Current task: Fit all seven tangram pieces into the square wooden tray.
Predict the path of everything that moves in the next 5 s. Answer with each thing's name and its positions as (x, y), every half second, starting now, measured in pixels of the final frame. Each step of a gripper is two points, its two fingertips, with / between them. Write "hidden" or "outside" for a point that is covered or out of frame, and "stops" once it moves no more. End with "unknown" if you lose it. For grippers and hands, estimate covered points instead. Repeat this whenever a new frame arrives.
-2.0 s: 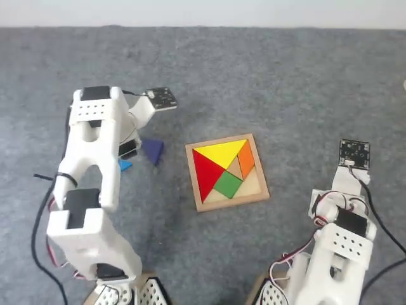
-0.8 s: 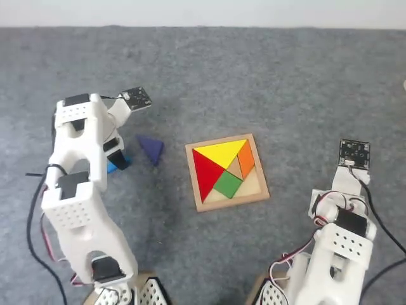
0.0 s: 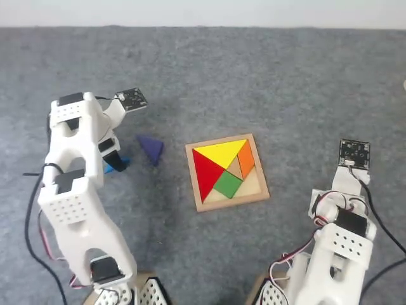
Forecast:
small blue triangle: (115, 163) (114, 163) (113, 159) (155, 175) (197, 190) (213, 196) stops
left gripper: (122, 170)/(112, 156) (119, 171)/(111, 156) (117, 167)/(110, 154) (159, 182)/(153, 169) (200, 197)/(195, 184) (216, 203)/(211, 190) (218, 203)/(213, 190) (219, 205)/(213, 190) (215, 199)/(210, 186) (212, 196)/(207, 185) (205, 188)/(200, 177)

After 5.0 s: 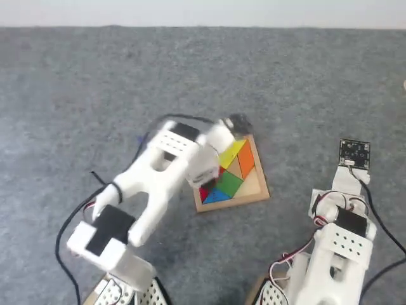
purple triangle: (152, 149) (152, 149) (152, 149) (152, 149) (152, 149) (150, 156) (148, 173) (148, 182) (148, 182) (146, 181) (137, 177)
left gripper: (209, 189)/(204, 178) (152, 169)/(142, 165) (95, 149)/(80, 151) (102, 136)/(87, 138) (134, 136)/(120, 136) (147, 142)/(134, 141) (157, 159)/(144, 155) (151, 175)/(137, 171) (157, 182)/(143, 177) (163, 183)/(150, 178) (148, 181)/(135, 177)
right gripper: (327, 196)/(343, 200) (306, 183)/(322, 183) (286, 170)/(301, 166) (244, 148)/(259, 144) (274, 189)/(289, 186) (277, 194)/(292, 190) stops

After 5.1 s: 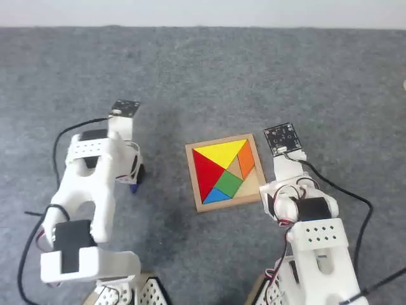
purple triangle: (131, 174) (131, 174) (138, 173) (149, 178) (159, 182) (164, 184) (164, 184) (163, 184) (163, 184) (163, 184) (171, 181)
left gripper: (141, 179)/(128, 176) (118, 171)/(105, 170) (133, 169)/(121, 167) (118, 159)/(99, 163) (104, 149)/(78, 158) (78, 146)/(52, 160) (62, 143)/(37, 161) stops
right gripper: (277, 194)/(292, 191) (277, 194)/(292, 191) (277, 194)/(292, 191) (261, 195)/(276, 190) (245, 196)/(261, 189) (208, 188)/(226, 184) (174, 181)/(194, 181) (162, 180)/(182, 182) (156, 182)/(177, 182) (155, 183)/(174, 183) (164, 180)/(181, 179)

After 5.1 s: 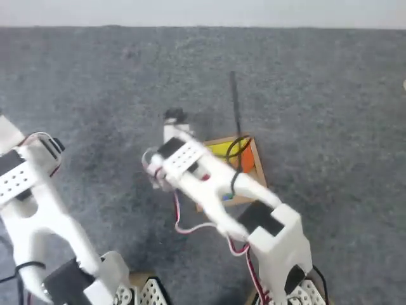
purple triangle: (173, 180) (232, 147) (239, 167) (243, 175) (247, 178) (250, 180) (251, 180) (251, 183) (249, 186) stops
left gripper: (61, 142)/(36, 159) (71, 139)/(46, 157) (75, 143)/(50, 160) (79, 144)/(54, 160) (82, 144)/(56, 159) (82, 144)/(56, 159) (82, 144)/(56, 159) (82, 144)/(56, 159) (83, 144)/(57, 160) (94, 146)/(66, 159) (122, 148)/(90, 157)
right gripper: (166, 179)/(183, 178) (225, 144)/(242, 144) (232, 163)/(249, 166) (236, 170)/(252, 175) (241, 173)/(257, 179) (243, 173)/(259, 179) (244, 165)/(263, 171) (243, 167)/(261, 171) (245, 173)/(262, 176) (256, 169)/(276, 172) (277, 171)/(304, 171)

